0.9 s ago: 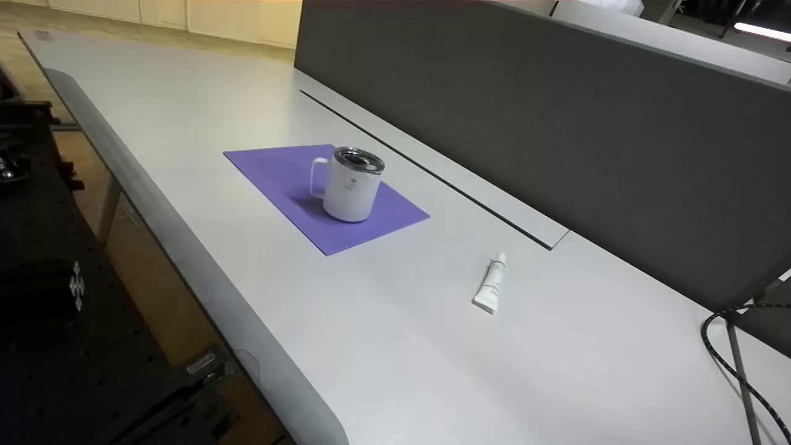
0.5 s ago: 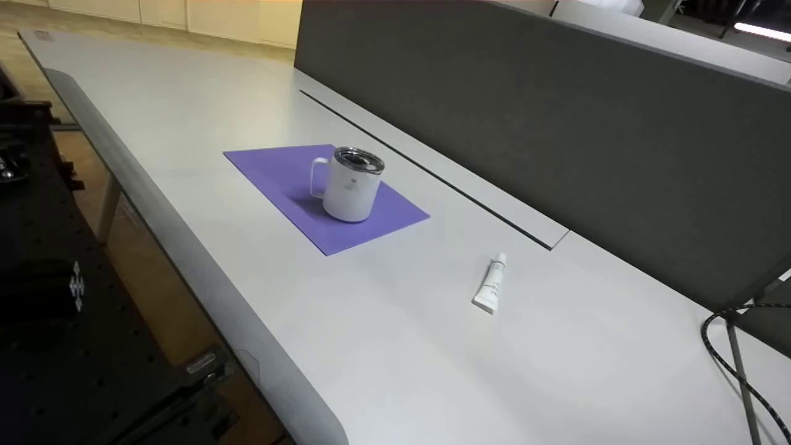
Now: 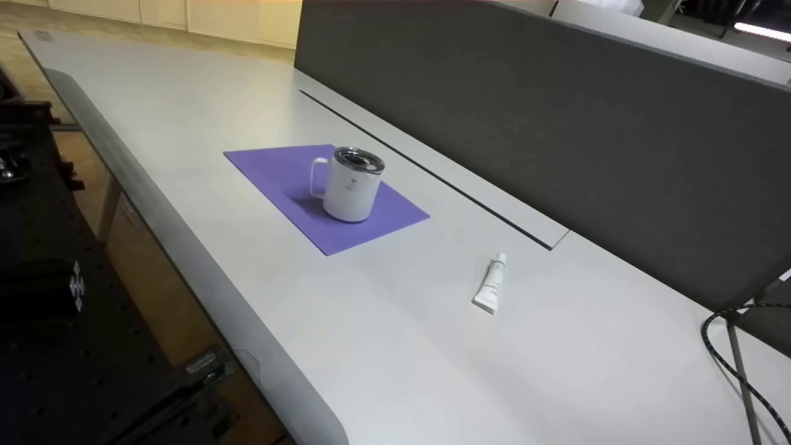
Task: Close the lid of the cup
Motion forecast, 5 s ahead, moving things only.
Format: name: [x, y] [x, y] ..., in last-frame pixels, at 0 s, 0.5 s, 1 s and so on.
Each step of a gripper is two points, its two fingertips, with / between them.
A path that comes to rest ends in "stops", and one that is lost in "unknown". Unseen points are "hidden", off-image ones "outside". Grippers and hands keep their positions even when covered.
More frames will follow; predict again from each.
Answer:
black robot gripper: outside outside [377, 49]/[383, 52] [376, 52]/[383, 55] [373, 78]/[379, 80] [369, 128]/[375, 129] [364, 149]/[370, 152] [366, 157]/[372, 159] [365, 161]/[371, 163] [361, 162]/[367, 163] [359, 160]/[365, 162]

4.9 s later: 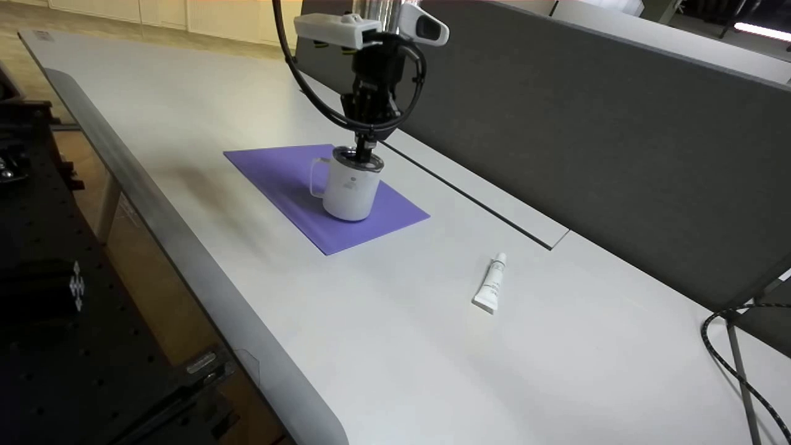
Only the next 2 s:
black robot gripper: [358, 161]/[365, 162] [360, 157]/[366, 159] [366, 126]/[376, 130] [361, 104]/[386, 113] [357, 84]/[395, 99]

